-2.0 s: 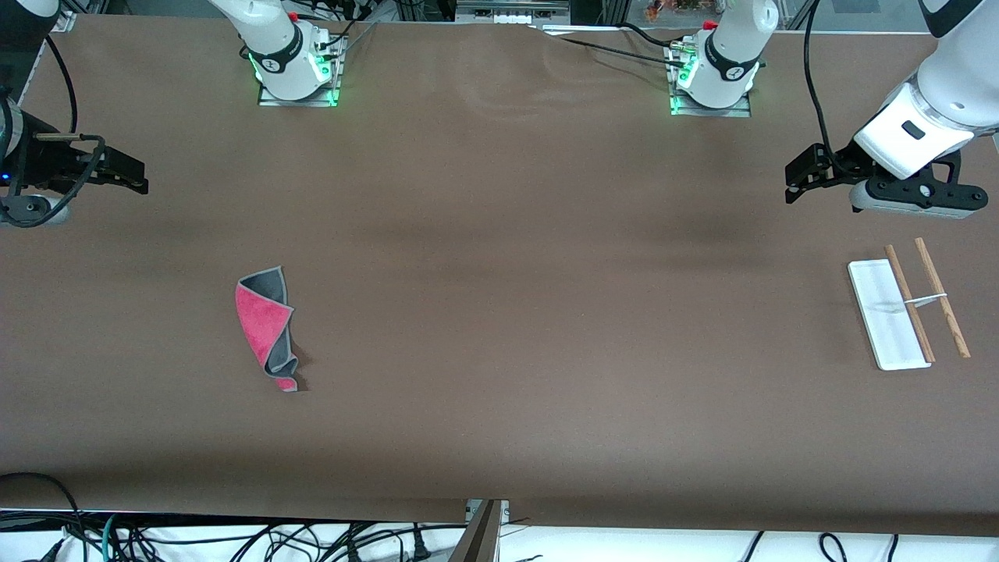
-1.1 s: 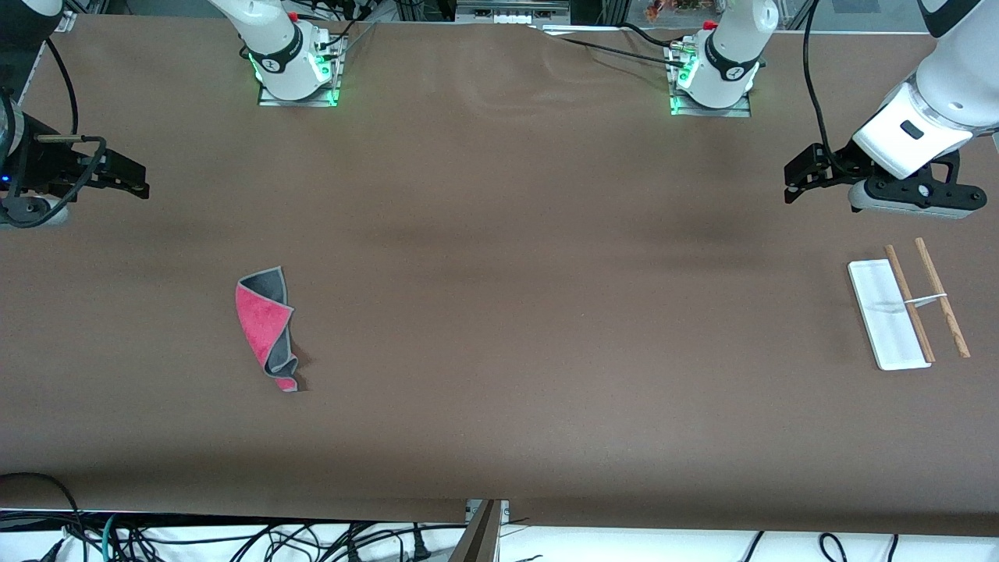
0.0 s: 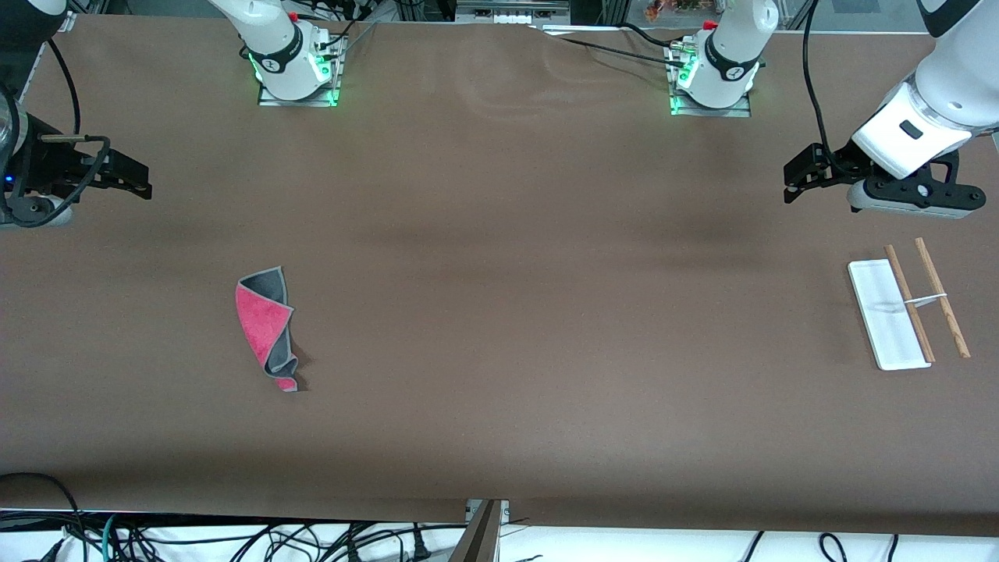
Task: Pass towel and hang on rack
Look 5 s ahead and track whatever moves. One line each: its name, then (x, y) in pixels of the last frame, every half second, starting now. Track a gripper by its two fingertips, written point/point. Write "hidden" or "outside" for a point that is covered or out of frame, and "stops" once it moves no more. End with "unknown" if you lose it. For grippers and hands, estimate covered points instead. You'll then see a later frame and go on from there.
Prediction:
robot's right gripper: (81, 196)/(146, 193) (128, 228)/(192, 221) (187, 289)/(242, 280) (242, 328)/(289, 317) (255, 353)/(300, 347) (267, 346)/(308, 356) (259, 356)/(298, 367) (266, 356)/(303, 366) (275, 359)/(297, 365) (272, 358)/(294, 365) (285, 358)/(286, 358)

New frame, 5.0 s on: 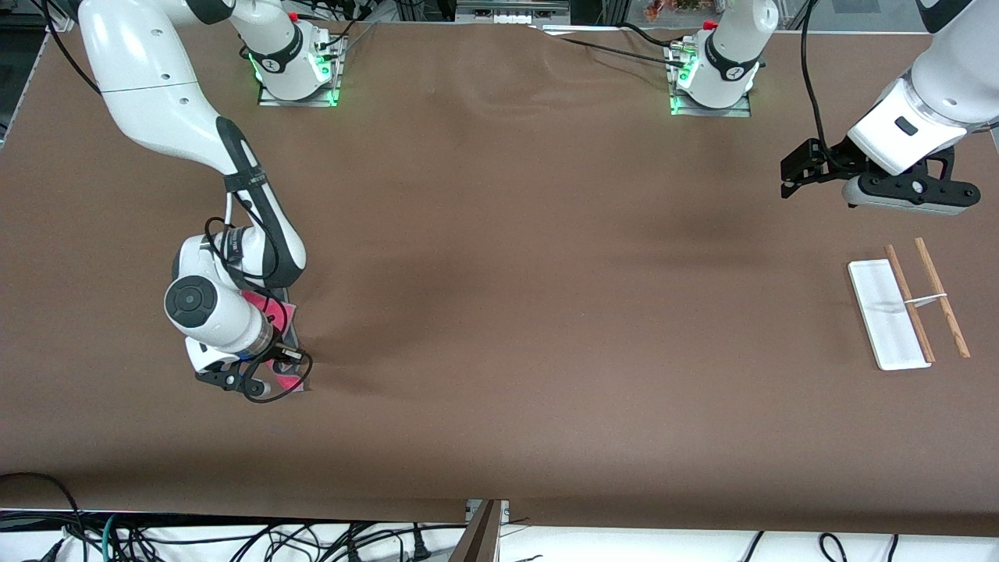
pink and grey towel: (272, 322) (322, 327) (373, 333) (447, 297) (525, 258) (548, 239) (568, 225) stops
robot's left gripper: (785, 192)/(845, 200) (786, 192)/(846, 200) (786, 192)/(846, 200) (786, 192)/(846, 200) (787, 192)/(847, 200) (788, 197)/(847, 204) (759, 213)/(815, 223) (740, 229)/(792, 239) (696, 247)/(739, 267) (641, 241)/(673, 269) (632, 237)/(654, 274)
robot's right gripper: (285, 358)/(287, 359) (293, 343)/(294, 343) (350, 308)/(351, 308) (434, 264)/(435, 264) (529, 216)/(530, 215) (558, 195)/(558, 195) (584, 177)/(585, 177) (584, 178)/(584, 177) (583, 178)/(584, 178) (583, 179)/(584, 178) (586, 171)/(587, 171)

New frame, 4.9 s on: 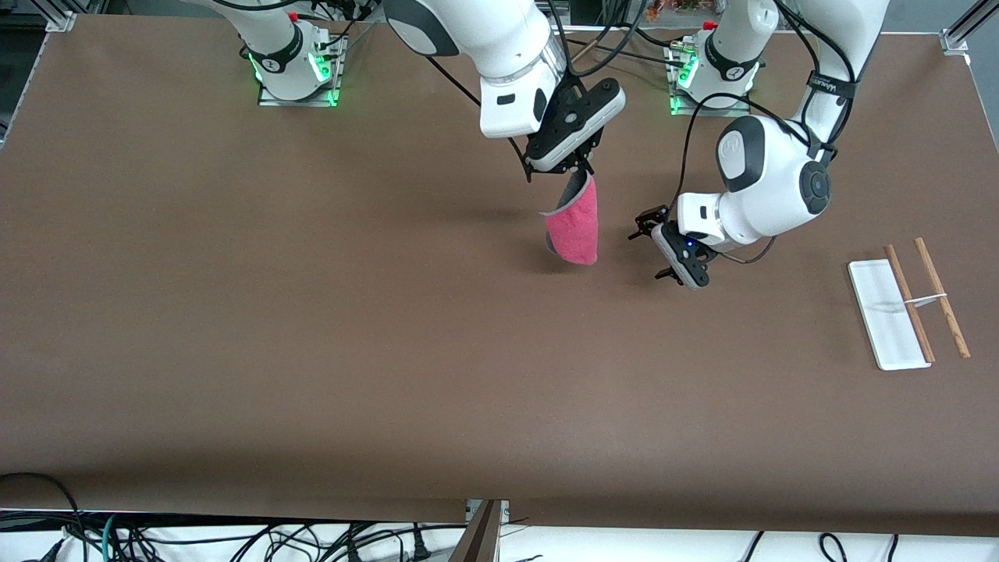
pink and grey towel: (573, 222) (570, 217) (570, 217) (573, 216) (571, 217) (571, 217) (572, 216) (577, 220) (624, 302) (688, 307) (766, 296)
robot's left gripper: (633, 238)/(657, 273) (610, 233)/(625, 273) (596, 230)/(604, 270) (584, 233)/(593, 273) (577, 237)/(586, 277) (575, 246)/(581, 274) (580, 263)/(580, 264) (590, 269)/(591, 270) (628, 284)/(628, 285) (725, 300)/(726, 301) (836, 279)/(837, 280)
robot's right gripper: (586, 174)/(587, 174) (586, 169)/(587, 168) (586, 169)/(587, 168) (587, 168)/(588, 167) (588, 167)/(589, 166) (588, 167)/(589, 166) (588, 168)/(589, 167) (586, 169)/(591, 166) (566, 182)/(604, 149) (524, 220)/(575, 182) (402, 285)/(461, 259)

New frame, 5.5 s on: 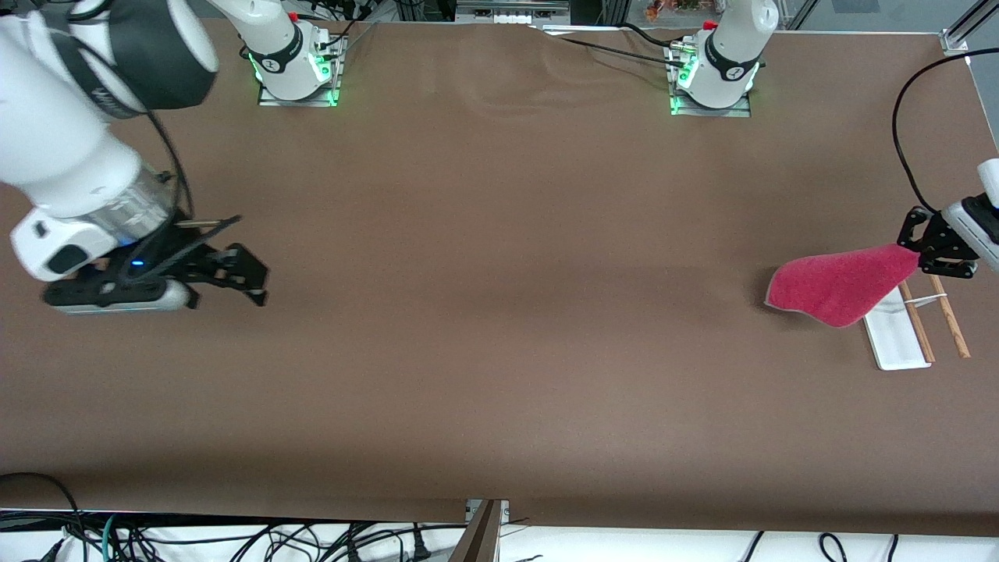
pink and grey towel: (840, 284) (878, 289) (909, 292) (924, 292) (929, 292) (922, 294) (908, 297) stops
robot's left gripper: (886, 267)/(886, 267) (921, 278)/(922, 278) (944, 268)/(945, 269) (980, 266)/(980, 267) (989, 268)/(990, 268) (984, 261)/(990, 267) (986, 244)/outside outside outside (934, 265)/(983, 306) (871, 224)/(926, 252)
robot's right gripper: (194, 302)/(256, 300) (93, 253)/(156, 261) (51, 183)/(118, 185) (58, 184)/(125, 183) (65, 185)/(132, 183) (74, 186)/(142, 182) stops

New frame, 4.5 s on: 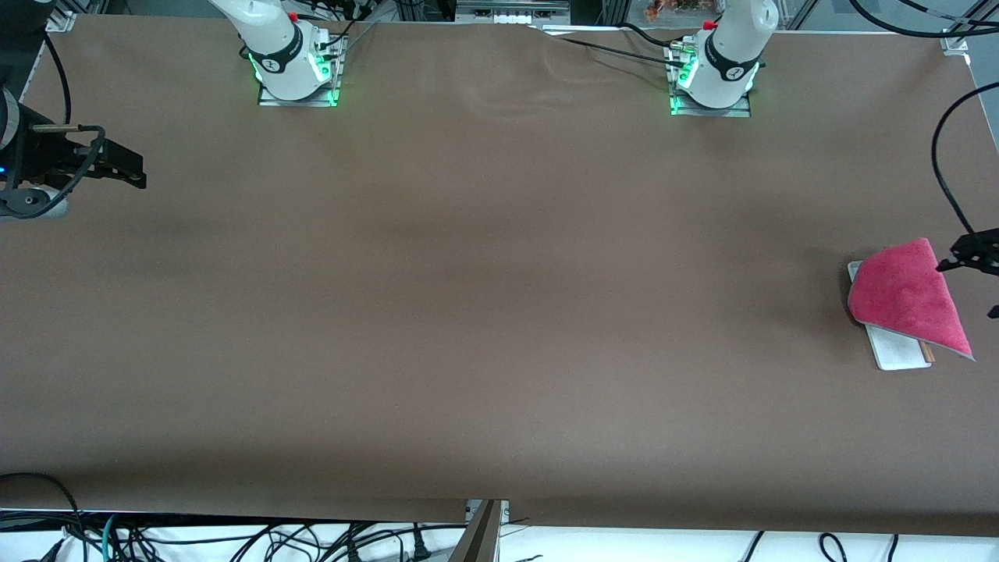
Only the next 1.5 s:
robot's left gripper: (940, 267)/(988, 309) (877, 228)/(932, 257) (830, 192)/(888, 206) (830, 197)/(888, 207)

